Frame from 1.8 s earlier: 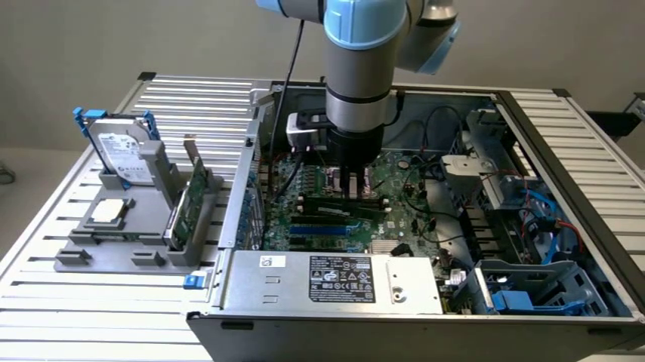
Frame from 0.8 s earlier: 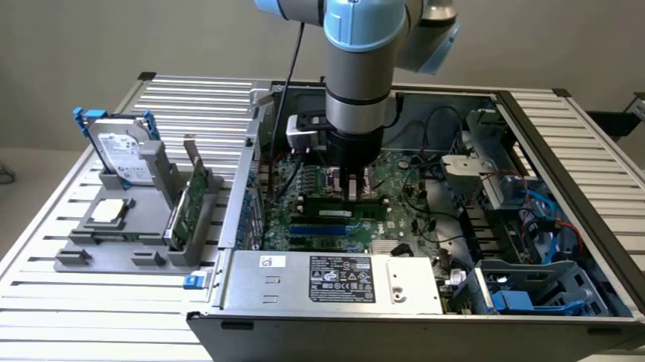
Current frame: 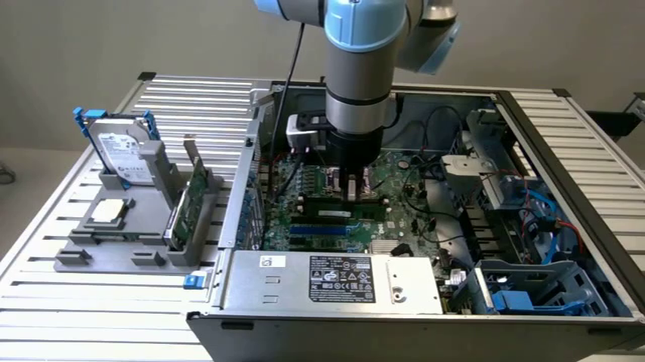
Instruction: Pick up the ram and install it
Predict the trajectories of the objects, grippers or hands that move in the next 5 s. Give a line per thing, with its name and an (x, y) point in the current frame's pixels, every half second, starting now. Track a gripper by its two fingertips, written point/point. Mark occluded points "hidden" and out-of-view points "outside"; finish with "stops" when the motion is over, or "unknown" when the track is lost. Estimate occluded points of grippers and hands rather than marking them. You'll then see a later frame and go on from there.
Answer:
gripper: (347, 205)/(347, 206) (346, 204)/(346, 205) (346, 198)/(347, 200) stops

